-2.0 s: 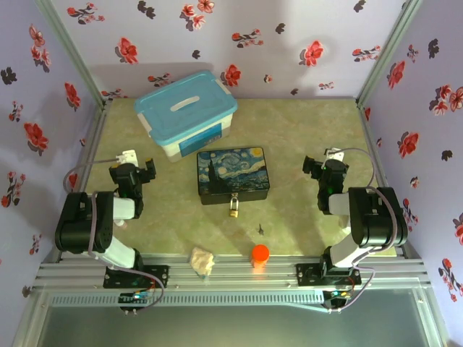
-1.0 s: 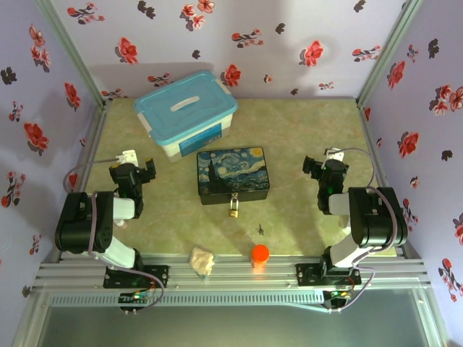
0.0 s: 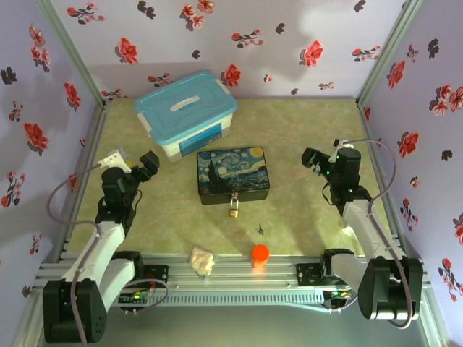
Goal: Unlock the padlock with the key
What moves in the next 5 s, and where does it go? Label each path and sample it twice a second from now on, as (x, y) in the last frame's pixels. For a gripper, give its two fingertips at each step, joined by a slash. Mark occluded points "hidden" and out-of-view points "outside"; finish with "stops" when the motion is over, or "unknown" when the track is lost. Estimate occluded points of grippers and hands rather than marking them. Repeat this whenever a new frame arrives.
small silver key: (260, 230) (260, 230) hidden hidden hidden hidden hidden (241, 193) (240, 192) hidden (234, 183)
robot's left gripper: (131, 162)/(151, 152) (164, 186)/(185, 180) (171, 192)/(193, 186) (171, 193)/(193, 186) (170, 191)/(192, 184) (172, 188)/(194, 181) (216, 169)/(232, 175) (238, 174)/(246, 180) (243, 183)/(245, 185) (241, 185)/(241, 185) (236, 177)/(236, 177)
robot's right gripper: (308, 152)/(329, 160) (265, 200)/(281, 199) (259, 224)/(267, 222) (259, 231)/(265, 229) (262, 230)/(265, 229) (269, 226)/(269, 226) (254, 196)/(254, 196) (242, 193)/(242, 193) (239, 193)/(239, 193) (236, 192)/(236, 192) (236, 188)/(241, 182)

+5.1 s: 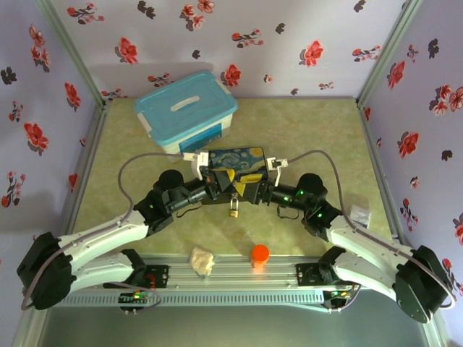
small silver key: (234, 183) (232, 171) (229, 166) (226, 165) (226, 165) (231, 170) (244, 181) (255, 190) (256, 191) (256, 192) (257, 195)
robot's left gripper: (234, 172)/(234, 172) (228, 158)/(228, 158) (227, 155)/(227, 155) (225, 155)/(225, 155) (224, 155)/(224, 155) (216, 158)/(224, 156) (213, 179)/(228, 179) (216, 205)/(231, 207) (226, 209)/(237, 212) (233, 206)/(241, 208) (238, 208)/(242, 209)
robot's right gripper: (237, 184)/(242, 179) (240, 166)/(241, 166) (230, 166)/(230, 166) (230, 165)/(230, 165) (230, 165)/(230, 165) (234, 169)/(234, 169) (253, 182)/(253, 182) (262, 193)/(262, 193) (262, 193)/(262, 193) (262, 194)/(263, 194) (264, 198)/(264, 198)

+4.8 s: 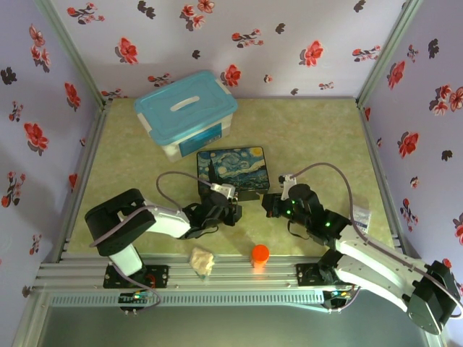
small silver key: (257, 193) (256, 198) (256, 203) (258, 198) (257, 189) (251, 185) stops
brass padlock: (234, 206) (236, 201) (239, 196) (241, 186) (242, 177) (242, 175) (241, 174) stops
Starry Night tin box: (233, 175) (233, 172) (233, 169) (232, 163) (231, 156) stops
robot's left gripper: (236, 208)/(241, 209) (240, 208)/(242, 208) (241, 202)/(243, 202) (242, 192)/(244, 191) (246, 180)/(247, 179) (245, 179)/(246, 178) (244, 177)/(245, 176) stops
robot's right gripper: (263, 196)/(263, 196) (263, 199)/(263, 199) (260, 208)/(260, 208) (262, 202)/(262, 202) (261, 192)/(261, 192) (255, 189)/(255, 189) (254, 188)/(254, 188) (254, 191)/(254, 191) (251, 189)/(251, 189) stops

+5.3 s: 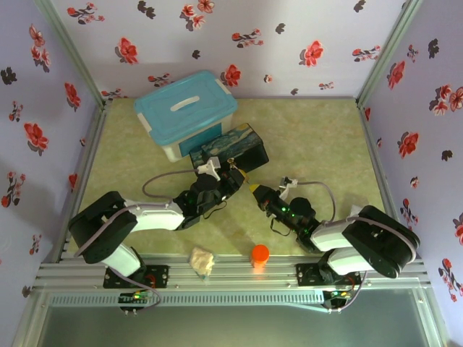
small silver key: (247, 182) (247, 183) (248, 185) (249, 193) (250, 205) (247, 208) stops
brass padlock: (239, 170) (240, 172) (241, 176) (242, 183) (244, 195) (242, 198) stops
Starry Night tin box: (229, 154) (230, 154) (231, 155) (232, 159) (235, 166) stops
robot's left gripper: (243, 174)/(245, 173) (245, 177)/(246, 176) (246, 178)/(247, 177) (246, 188)/(248, 187) (246, 198)/(247, 198) (245, 200)/(246, 199) (245, 198)/(247, 197) (245, 197)/(246, 196) (246, 197)/(247, 196) (245, 200)/(247, 198) (244, 201)/(248, 198)
robot's right gripper: (251, 186)/(251, 186) (252, 186)/(252, 186) (250, 186)/(250, 186) (251, 196)/(251, 196) (260, 195)/(265, 198) (252, 212)/(262, 206) (248, 213)/(253, 208) (248, 208)/(248, 207) (248, 208)/(248, 208) (247, 211)/(247, 211) (246, 211)/(246, 211)

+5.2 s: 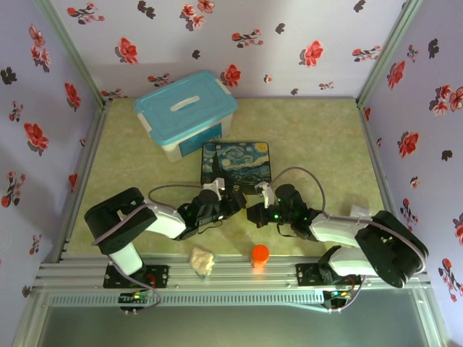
small silver key: (245, 208) (245, 209) (244, 211) hidden hidden (235, 213) stops
robot's left gripper: (242, 203)/(248, 199) (241, 203)/(247, 199) (243, 203)/(247, 201) (239, 203)/(245, 202) (234, 203)/(245, 202) (210, 198)/(227, 196) (189, 198)/(207, 194) (190, 199)/(209, 195) (192, 197)/(211, 194) (191, 195)/(210, 192) (191, 192)/(210, 189)
robot's right gripper: (245, 211)/(245, 211) (243, 212)/(243, 212) (243, 213)/(249, 211) (254, 207)/(260, 204) (256, 206)/(264, 203) (242, 201)/(257, 198) (233, 199)/(242, 197) (233, 197)/(236, 196) (233, 196)/(236, 195) (233, 194)/(237, 193) (236, 192)/(236, 192)

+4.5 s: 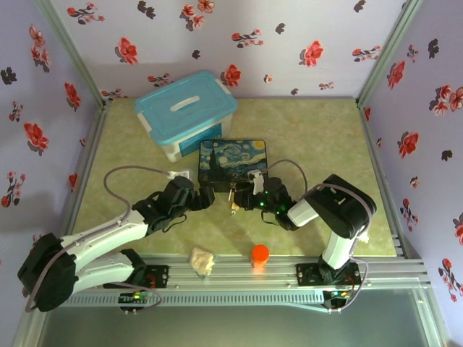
small silver key: (233, 212) (235, 210) (237, 210) (238, 210) (241, 210) (240, 204) (241, 196) (244, 191) stops
brass padlock: (234, 199) (235, 198) (237, 197) (239, 197) (244, 198) (247, 195) (250, 189) (256, 186) stops
Starry Night tin box: (233, 166) (236, 165) (239, 164) (241, 164) (245, 165) (247, 164) stops
robot's left gripper: (191, 195)/(210, 192) (191, 191)/(210, 189) (195, 170)/(216, 169) (204, 166)/(219, 166) (209, 171)/(222, 170) (212, 171)/(224, 170) stops
robot's right gripper: (233, 194)/(237, 193) (236, 192)/(236, 192) (239, 191)/(239, 191) (242, 191)/(242, 191) (250, 192)/(250, 192) (253, 190)/(253, 190) (256, 187)/(256, 187) (264, 185)/(264, 185) (265, 187)/(265, 187) (276, 190)/(276, 190) (264, 185)/(269, 189)

